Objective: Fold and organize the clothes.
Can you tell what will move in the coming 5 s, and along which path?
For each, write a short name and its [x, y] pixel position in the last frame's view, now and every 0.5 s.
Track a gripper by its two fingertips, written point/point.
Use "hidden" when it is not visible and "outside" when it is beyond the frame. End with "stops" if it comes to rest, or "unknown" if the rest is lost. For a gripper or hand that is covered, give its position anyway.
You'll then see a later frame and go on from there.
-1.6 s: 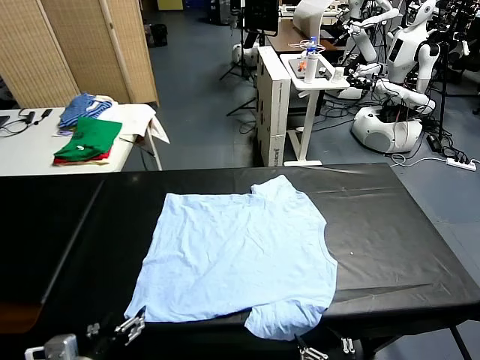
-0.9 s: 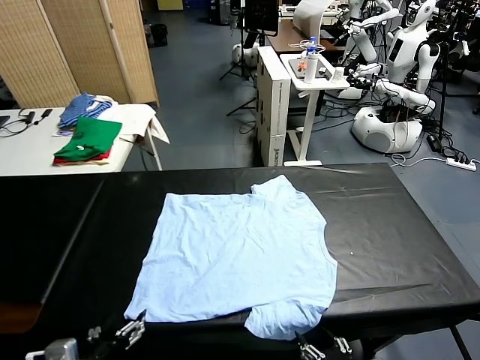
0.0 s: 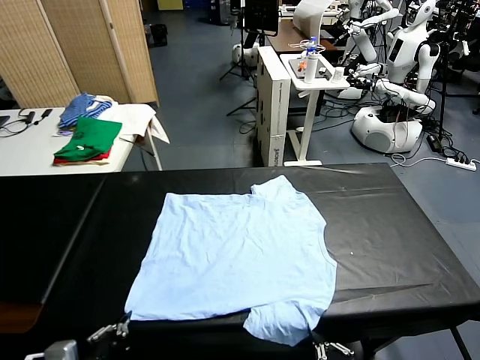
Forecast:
light blue t-shirt: [241, 256] [241, 248] [240, 239] [240, 233] [239, 232] [239, 233] [239, 233] [240, 233] [240, 235] [239, 245] [237, 248]
robot's left gripper: [132, 313]/[135, 312] [133, 284]/[136, 284] [137, 257]/[140, 256] [146, 247]/[149, 247] [144, 244]/[147, 244] [129, 259]/[160, 256] [133, 276]/[163, 272] [142, 277]/[162, 274] [143, 273]/[146, 273] [137, 289]/[140, 290] [114, 291]/[149, 292]
robot's right gripper: [310, 316]/[307, 316] [312, 277]/[309, 278] [314, 245]/[312, 245] [304, 233]/[302, 233] [306, 239]/[299, 240] [331, 262]/[303, 270] [331, 265]/[303, 273] [320, 266]/[312, 269] [327, 275]/[324, 276] [339, 278]/[318, 285] [344, 257]/[314, 266]

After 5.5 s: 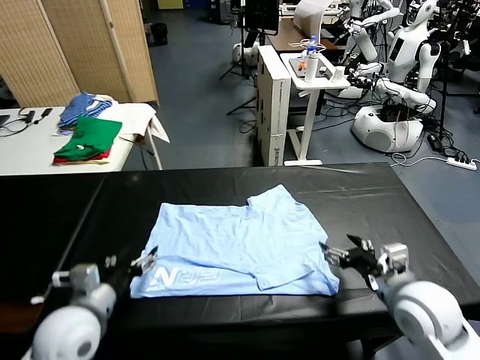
light blue t-shirt: [237, 248] [237, 248] [237, 248] [237, 248] [237, 248] [237, 247] [236, 248] [236, 255] [236, 259] stops
white game controller: hidden [478, 179] [474, 182] [471, 186] [471, 187] [474, 184] [478, 182] hidden hidden hidden hidden
robot's left gripper: [132, 241]/[163, 239] [149, 205]/[175, 204] [149, 199]/[174, 197] [152, 205]/[177, 203] [162, 206]/[174, 205] [167, 203]/[170, 202] [160, 201]/[163, 201] [152, 220]/[155, 220] [153, 238]/[155, 238] [153, 247]/[156, 247] [135, 242]/[164, 245]
robot's right gripper: [336, 215]/[308, 221] [316, 192]/[291, 197] [304, 191]/[280, 196] [298, 194]/[277, 199] [291, 196]/[281, 198] [287, 188]/[285, 188] [297, 188]/[294, 188] [305, 210]/[302, 211] [302, 239]/[300, 240] [300, 243]/[298, 244] [321, 235]/[295, 245]

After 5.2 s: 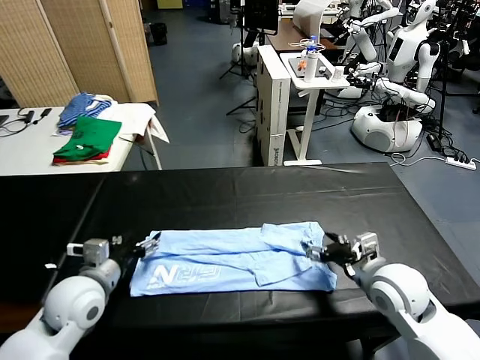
light blue t-shirt: [236, 259] [236, 259] [236, 259] [237, 254] [237, 249] [235, 247] [236, 247] [239, 247] [219, 246] [199, 245] [194, 244]
robot's left gripper: [135, 231]/[164, 233] [142, 236]/[169, 235] [146, 236]/[171, 233] [160, 229]/[163, 228] [159, 218]/[166, 217] [135, 230]/[162, 227] [138, 246]/[165, 241] [153, 244]/[169, 242] [164, 245]/[167, 244] [138, 233]/[142, 234] [117, 219]/[121, 220]
robot's right gripper: [324, 221]/[297, 229] [324, 219]/[298, 223] [318, 223]/[303, 225] [311, 217]/[308, 217] [319, 209]/[301, 212] [330, 214]/[303, 220] [330, 215]/[302, 222] [327, 215]/[300, 222] [328, 214]/[300, 221] [330, 212]/[302, 218] [332, 215]/[304, 220]

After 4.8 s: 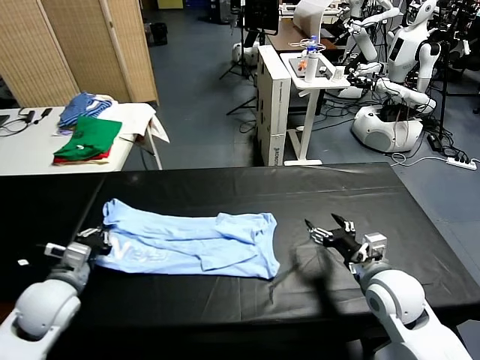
light blue t-shirt: [187, 244] [205, 244] [222, 244] [232, 244] [231, 245] [231, 246] [230, 246] [230, 246] [229, 246] [215, 245] [149, 243]
robot's left gripper: [112, 222]/[116, 223] [163, 229]/[166, 229] [219, 220]/[222, 220] [251, 223]/[254, 223] [257, 227]/[263, 227] [247, 222]/[272, 219] [183, 217]/[210, 217] [177, 233]/[201, 229] [191, 238]/[200, 235] [185, 233]/[187, 233] [123, 224]/[126, 224]
robot's right gripper: [330, 214]/[302, 219] [340, 218]/[311, 223] [354, 229]/[324, 231] [357, 234]/[326, 236] [351, 233]/[321, 237] [325, 232]/[297, 238] [291, 230]/[266, 241] [293, 229]/[268, 240] [293, 229]/[268, 239] [298, 228]/[272, 238] [298, 227]/[272, 236]

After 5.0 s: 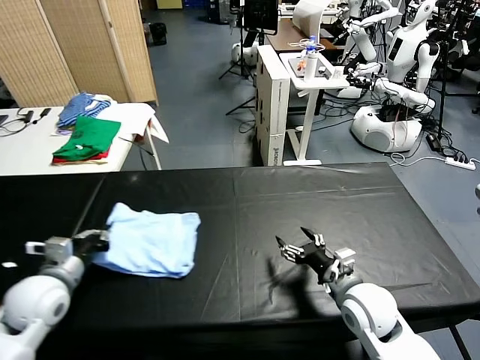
light blue t-shirt: [149, 243] [159, 242] [170, 242] [186, 246] [187, 246] [190, 246] [208, 244] [226, 242] [240, 241] stops
robot's left gripper: [123, 224]/[126, 224] [69, 203]/[73, 204] [168, 213]/[171, 212] [210, 225]/[228, 223] [183, 223]/[209, 220] [167, 226]/[194, 223] [157, 229]/[184, 225] [153, 233]/[182, 229] [152, 232]/[181, 229] [138, 252]/[170, 250] [127, 279]/[161, 276]
robot's right gripper: [298, 227]/[272, 236] [298, 228]/[272, 236] [305, 230]/[279, 237] [289, 236]/[264, 243] [249, 242]/[225, 246] [234, 244]/[216, 245] [232, 238]/[230, 238] [277, 231]/[274, 232] [307, 218]/[282, 229] [339, 232]/[308, 242] [364, 285]/[327, 291]

